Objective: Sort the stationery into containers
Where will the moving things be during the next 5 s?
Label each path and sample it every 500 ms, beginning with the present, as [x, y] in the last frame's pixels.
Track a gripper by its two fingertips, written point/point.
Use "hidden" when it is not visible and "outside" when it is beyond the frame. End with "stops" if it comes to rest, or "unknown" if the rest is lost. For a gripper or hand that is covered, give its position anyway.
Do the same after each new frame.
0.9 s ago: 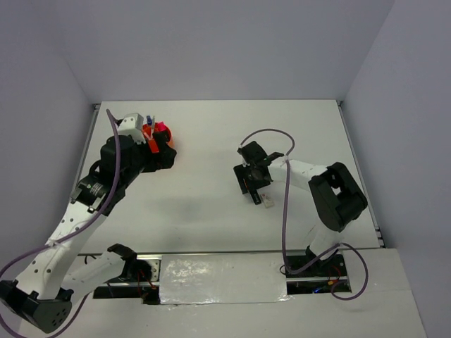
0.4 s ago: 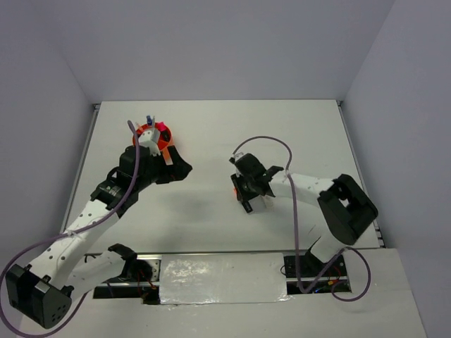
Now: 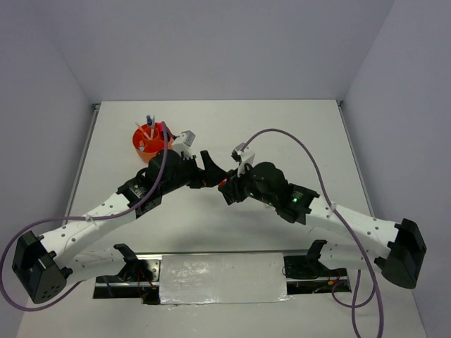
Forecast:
black highlighter with orange cap: [228, 186] hidden [207, 140] hidden hidden hidden hidden hidden [161, 132] stops
small white eraser: [267, 201] [267, 201] [267, 201] [267, 201] [267, 201] [267, 201] hidden hidden [267, 201] hidden [247, 196]
robot's left gripper: [209, 174]/[227, 173] [228, 173]/[237, 173] [228, 163]/[232, 163] [174, 113]/[180, 112] [159, 109]/[164, 108] [158, 112]/[163, 112] [151, 119]/[170, 117] [148, 95]/[172, 87] [157, 151]/[181, 147] [160, 164]/[184, 161] [188, 168]/[207, 166]
robot's right gripper: [219, 186]/[225, 182] [226, 184]/[232, 180] [223, 190]/[243, 177] [242, 183]/[264, 174] [243, 190]/[264, 180] [240, 196]/[261, 184] [238, 198]/[258, 186] [249, 189]/[271, 185] [259, 197]/[279, 195] [263, 202]/[274, 200] [250, 202]/[257, 200]

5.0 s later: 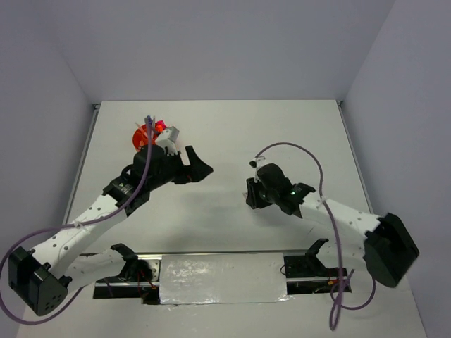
small white eraser: [247, 196] [246, 182] [243, 186] [211, 159] hidden hidden hidden hidden hidden [149, 149] [149, 149]
robot's left gripper: [193, 170]/[212, 168] [229, 179]/[243, 179] [240, 181]/[245, 181] [213, 154]/[217, 154] [167, 126]/[172, 129] [162, 138]/[166, 142] [161, 140]/[165, 143] [154, 137]/[160, 141] [149, 134]/[159, 139] [97, 118]/[127, 112] [95, 181]/[124, 175]
robot's right gripper: [248, 200]/[254, 198] [240, 188]/[246, 184] [239, 191]/[244, 187] [242, 190]/[260, 178] [246, 190]/[265, 179] [246, 195]/[265, 182] [244, 197]/[262, 184] [243, 198]/[261, 185] [243, 197]/[262, 184] [274, 168]/[299, 162] [306, 180]/[334, 176]

